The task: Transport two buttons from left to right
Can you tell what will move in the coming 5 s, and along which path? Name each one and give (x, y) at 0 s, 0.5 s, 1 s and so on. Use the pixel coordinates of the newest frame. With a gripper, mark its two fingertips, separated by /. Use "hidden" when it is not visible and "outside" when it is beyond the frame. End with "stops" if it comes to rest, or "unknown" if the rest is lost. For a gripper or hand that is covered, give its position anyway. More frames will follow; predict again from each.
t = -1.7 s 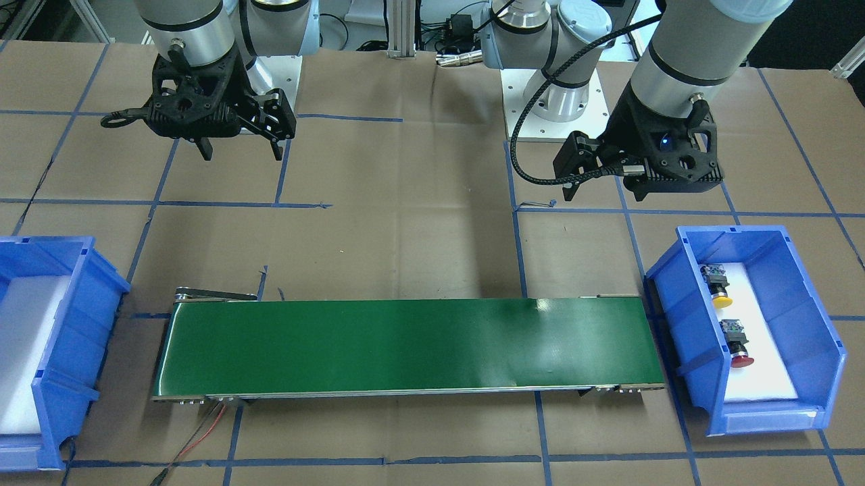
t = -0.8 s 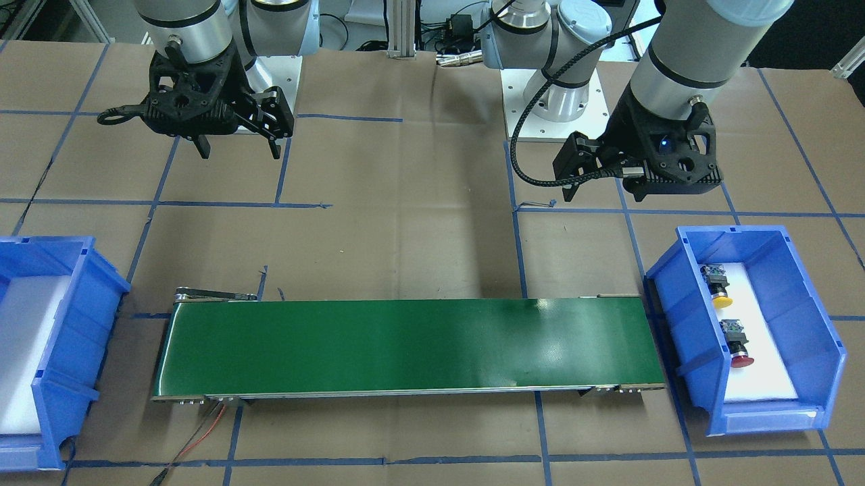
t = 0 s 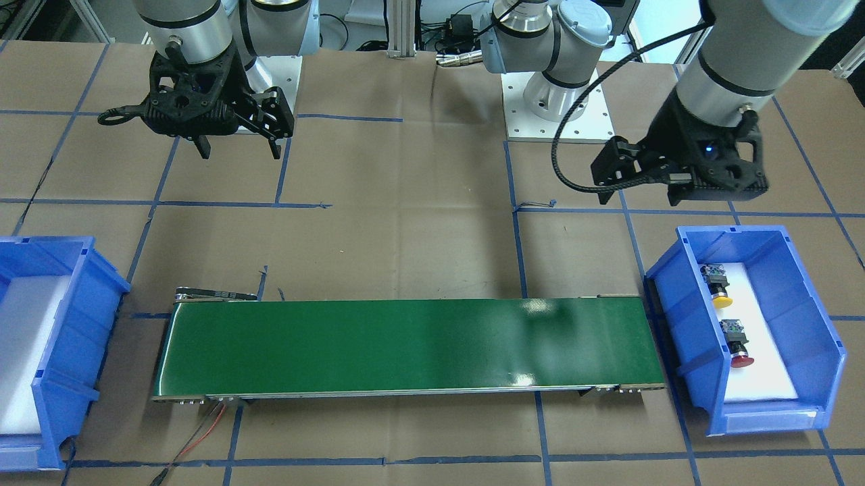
yellow push button: (718, 285) (718, 285) (718, 285) (718, 285) (718, 285) (718, 285) (718, 285) (747, 277) (780, 269) (783, 273) (768, 283)
robot's left gripper: (699, 203)/(636, 202) (801, 203)/(745, 203) (811, 218)/(761, 219) (784, 248)/(736, 247) (756, 267)/(711, 266) (733, 280)/(690, 279) (730, 282)/(689, 281) (722, 285)/(704, 285) (770, 278)/(749, 278) (825, 248)/(802, 247) (798, 273)/(772, 272)

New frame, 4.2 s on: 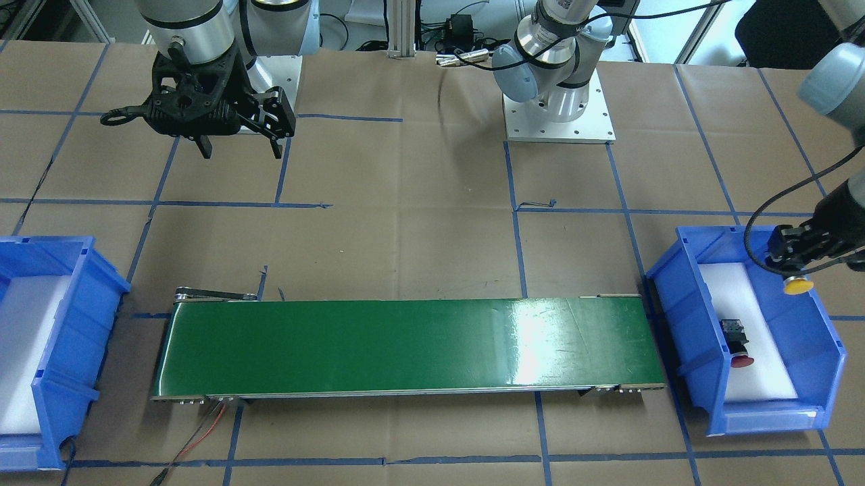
yellow push button: (792, 266) (777, 276) (763, 286) (696, 310) (614, 334) (597, 337) (589, 338) (575, 339) (562, 339) (549, 339) (537, 339)
robot's left gripper: (791, 266)/(769, 266) (829, 251)/(806, 250) (765, 287)/(738, 286) (666, 308)/(641, 308) (618, 327)/(594, 327) (603, 331)/(582, 332) (612, 331)/(576, 332) (658, 319)/(602, 322) (686, 264)/(624, 265) (742, 266)/(682, 266) (814, 262)/(758, 259)

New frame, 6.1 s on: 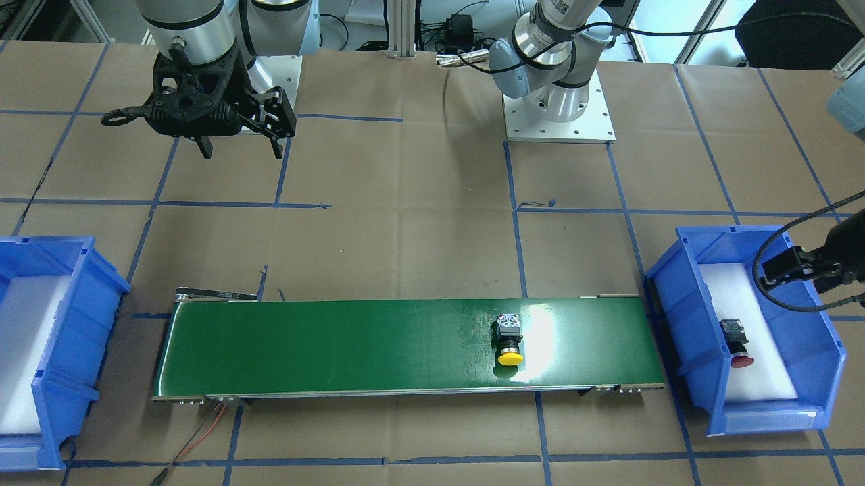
yellow push button: (508, 339) (495, 339) (483, 340) (470, 340) (457, 340) (444, 341) (433, 342) (416, 342) (402, 342) (388, 342) (374, 342)
red push button: (735, 343) (735, 343) (735, 343) (738, 343) (742, 344) (751, 342) (772, 327) (788, 286) (742, 289) (675, 305) (636, 316)
robot's left gripper: (815, 287)/(763, 286) (782, 310)/(733, 309) (764, 326)/(718, 326) (755, 331)/(710, 331) (744, 335)/(717, 335) (753, 336)/(732, 337) (781, 310)/(759, 310) (800, 268)/(776, 268) (743, 278)/(718, 278) (671, 289)/(647, 289) (636, 308)/(614, 307)

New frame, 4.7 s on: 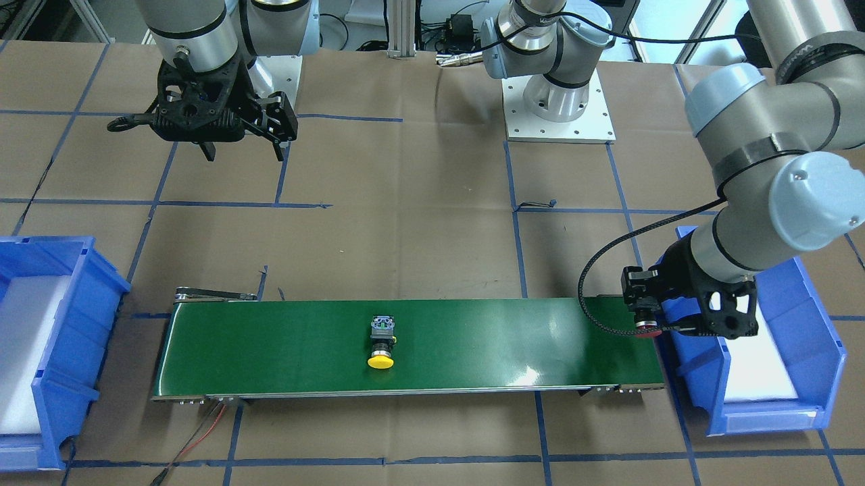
yellow push button: (381, 342) (367, 342) (353, 343) (339, 343) (325, 343) (311, 343) (295, 344) (279, 345) (259, 347) (238, 348) (217, 350)
red push button: (645, 312) (628, 320) (612, 329) (598, 333) (584, 333) (571, 333) (557, 333) (543, 333) (530, 334) (517, 334) (504, 335)
robot's left gripper: (653, 296)/(630, 295) (626, 317)/(604, 317) (618, 320)/(596, 320) (653, 315)/(601, 316) (670, 259)/(612, 261) (642, 215)/(580, 217) (638, 210)/(576, 212) stops
robot's right gripper: (280, 157)/(217, 157) (280, 158)/(217, 157) (280, 158)/(217, 158) (281, 160)/(217, 159) (282, 213)/(218, 213) (284, 276)/(222, 275) (286, 316)/(224, 315) (299, 328)/(242, 327) (299, 336)/(245, 335) (283, 342)/(244, 341) (237, 344)/(210, 343)

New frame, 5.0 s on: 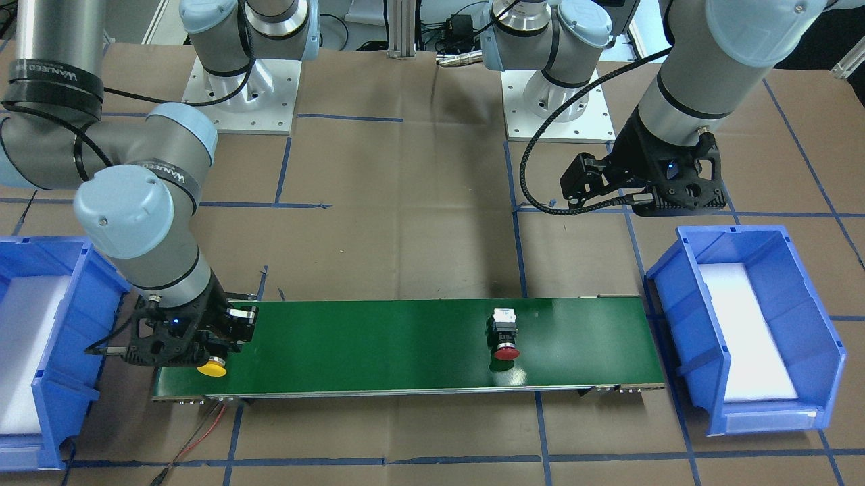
yellow push button: (216, 350) (88, 313) hidden hidden hidden hidden (47, 300) stops
red push button: (504, 335) (492, 335) (481, 335) (469, 335) (454, 335) (439, 336) (425, 336) (412, 336) (398, 336) (385, 337) (371, 337)
robot's right gripper: (236, 344)/(209, 343) (109, 307)/(77, 307) (5, 289)/outside (28, 293)/outside (56, 292)/(31, 296) (65, 295)/(39, 299) (66, 292)/(16, 300) (28, 274)/outside (37, 244)/outside (140, 224)/(68, 218) (232, 218)/(160, 218)

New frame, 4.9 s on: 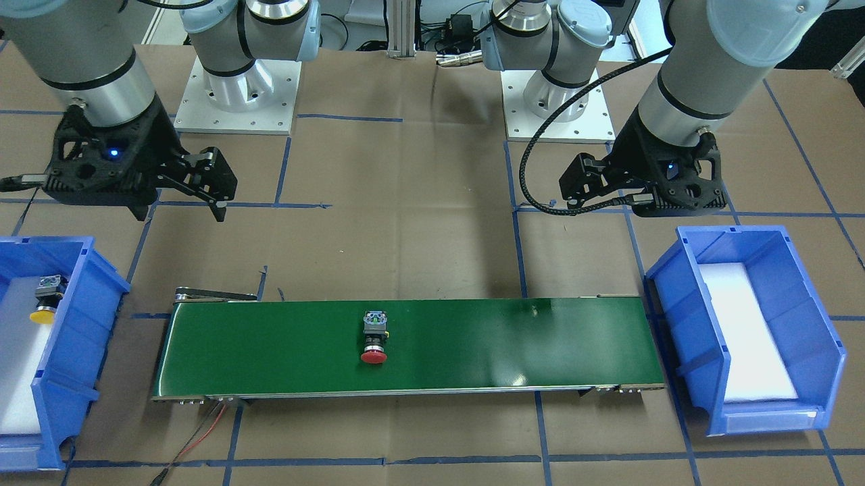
red push button: (374, 337) (361, 337) (347, 337) (336, 338) (322, 338) (308, 339) (296, 339) (285, 340) (278, 340) hidden hidden
robot's right gripper: (223, 216)/(151, 215) (240, 230)/(170, 229) (251, 275)/(185, 273) (268, 315)/(207, 313) (270, 326)/(211, 323) (278, 323)/(222, 321) (296, 328)/(240, 326) (304, 337)/(250, 335) (294, 337)/(255, 335) (242, 332)/(215, 331) (50, 319)/(12, 319)

